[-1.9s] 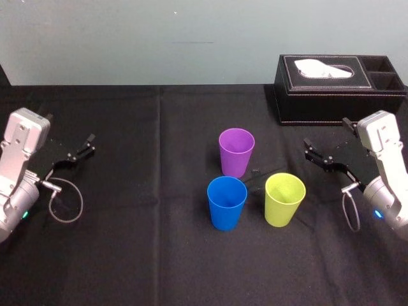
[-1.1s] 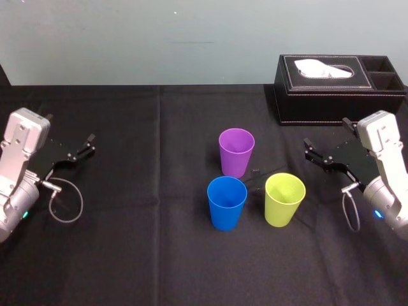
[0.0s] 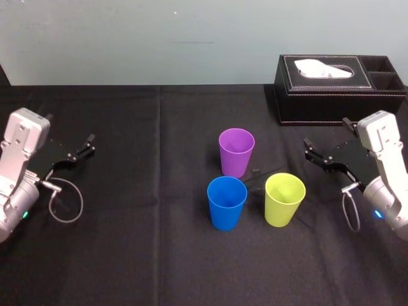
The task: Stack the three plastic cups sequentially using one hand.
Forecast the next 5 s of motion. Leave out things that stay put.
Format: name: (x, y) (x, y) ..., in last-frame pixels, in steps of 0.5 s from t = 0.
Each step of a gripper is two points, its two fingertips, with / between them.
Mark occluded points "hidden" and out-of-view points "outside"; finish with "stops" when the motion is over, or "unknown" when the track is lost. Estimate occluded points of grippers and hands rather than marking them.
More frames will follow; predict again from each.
robot's right gripper: (306, 140)/(342, 122) (306, 140)/(342, 122) (307, 140)/(343, 122) (327, 155)/(363, 139) (334, 178)/(368, 157) (324, 207)/(355, 181) (301, 225)/(329, 198) (288, 223)/(314, 196) (279, 214)/(304, 188) (266, 204)/(291, 180) (265, 202)/(289, 180)

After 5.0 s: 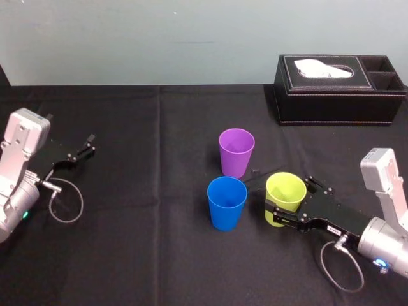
lime green plastic cup: (284, 198) (285, 197) (285, 197) (284, 196) (291, 176) (280, 157) (264, 138) (247, 120) (240, 120) (238, 121) (237, 122)
robot's right gripper: (265, 202)/(289, 180) (267, 199)/(286, 181) (268, 199)/(287, 181) (267, 199)/(286, 181) (272, 178)/(292, 160) (269, 150)/(290, 133) (247, 125)/(268, 108) (230, 121)/(251, 105) (223, 122)/(243, 105) (220, 121)/(240, 104) (221, 124)/(241, 108)

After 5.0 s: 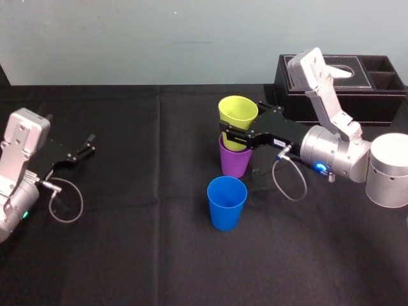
lime green plastic cup: (237, 122) (237, 122) (237, 147) stops
robot's right gripper: (221, 124)/(241, 108) (221, 123)/(241, 107) (218, 126)/(245, 104) (219, 127)/(246, 105) (237, 141)/(262, 116) (248, 177)/(268, 148) (247, 204)/(264, 172) (243, 214)/(260, 182) (239, 222)/(254, 190) (232, 223)/(247, 191) (223, 223)/(238, 190)

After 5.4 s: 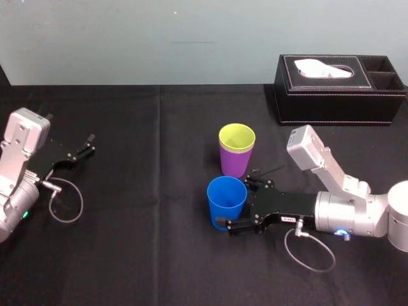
blue plastic cup: (226, 202) (226, 203) (226, 203) (226, 203) (227, 193) (234, 158) (236, 131) (237, 108) (235, 109) (237, 114) (239, 119)
robot's right gripper: (215, 219)/(229, 186) (212, 218)/(226, 186) (213, 214)/(224, 189) (214, 213)/(224, 189) (214, 205)/(226, 181) (220, 169)/(234, 145) (227, 133)/(244, 112) (222, 116)/(239, 96) (221, 117)/(238, 98) (222, 122)/(239, 104) (225, 125)/(242, 107)

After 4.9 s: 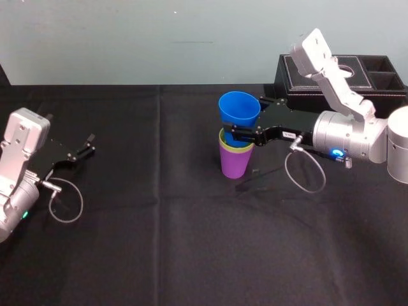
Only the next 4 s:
blue plastic cup: (239, 119) (240, 120) (240, 120) (237, 143) stops
robot's right gripper: (224, 125)/(241, 107) (226, 127)/(243, 109) (225, 128)/(244, 108) (223, 130)/(247, 105) (224, 128)/(248, 103) (262, 100)/(292, 77) (293, 106)/(325, 85) (299, 116)/(330, 97) (298, 115)/(329, 96)

